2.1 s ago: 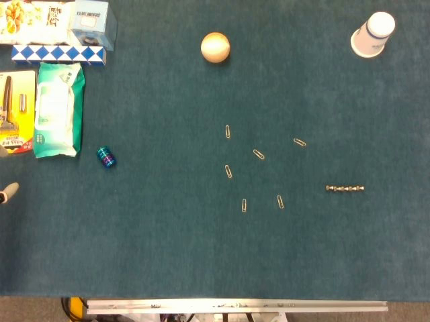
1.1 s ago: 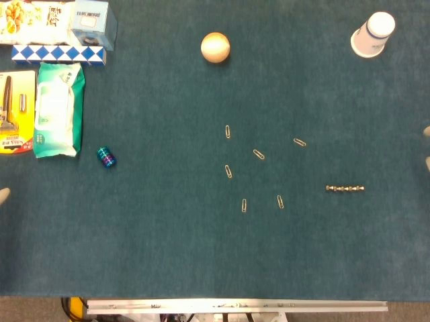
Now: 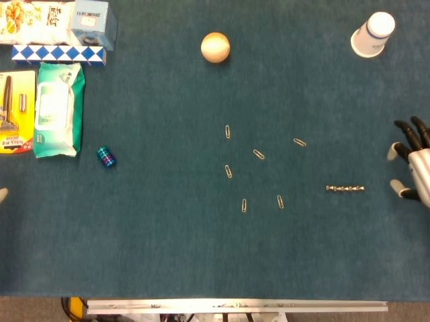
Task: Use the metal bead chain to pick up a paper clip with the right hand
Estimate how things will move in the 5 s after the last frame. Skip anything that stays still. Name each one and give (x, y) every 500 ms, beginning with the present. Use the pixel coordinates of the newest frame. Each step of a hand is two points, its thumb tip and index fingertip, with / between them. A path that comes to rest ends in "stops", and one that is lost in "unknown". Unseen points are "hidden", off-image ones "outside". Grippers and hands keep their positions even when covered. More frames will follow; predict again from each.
right robot hand: (393, 182)/(390, 158) (382, 187)/(380, 166) (373, 191)/(370, 174) (365, 195)/(362, 180) (362, 192)/(359, 179) (359, 193)/(357, 181) (357, 194)/(354, 182) (356, 193)/(353, 182) (355, 192)/(353, 184) (355, 190)/(353, 184) (356, 184)/(354, 178)

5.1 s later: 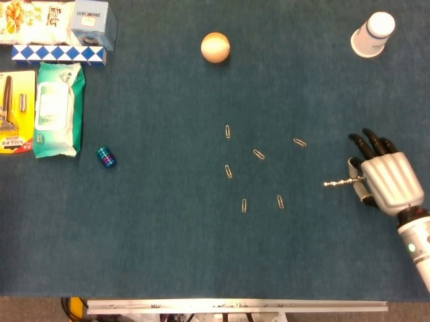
metal bead chain: (344, 182) (346, 164) (344, 150) (342, 142) (339, 136) (325, 135) (311, 140) (300, 142) (290, 143) (283, 146) (277, 148)
paper clip: (300, 142) (300, 142) (300, 142) (300, 142) (300, 142) (300, 142) (296, 144) (285, 146) (275, 148) (268, 151) (263, 154)
right robot hand: (356, 183)/(354, 177) (359, 166)/(357, 160) (358, 151)/(355, 145) (356, 143)/(353, 137) (353, 137)/(350, 131) (337, 136)/(335, 130) (322, 140)/(319, 134) (310, 142)/(308, 136) (300, 143)/(297, 137) (292, 146)/(289, 140) (286, 148)/(283, 142)

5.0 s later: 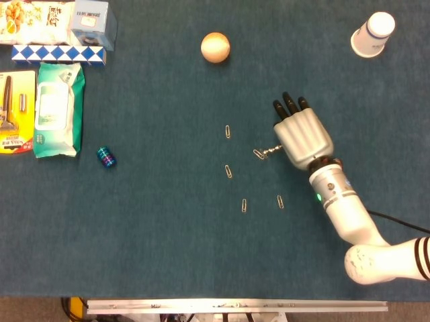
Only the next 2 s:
metal bead chain: (277, 148) (276, 149) (297, 143) (323, 137) (336, 137)
paper clip: (263, 154) (262, 154) (283, 147) (307, 141) (317, 139)
paper clip: (259, 154) (259, 151) (280, 143) (304, 137) (316, 135)
right robot hand: (286, 148)/(284, 142) (285, 149)/(282, 143) (309, 143)/(307, 137) (334, 138)/(331, 131) (351, 140)/(343, 112)

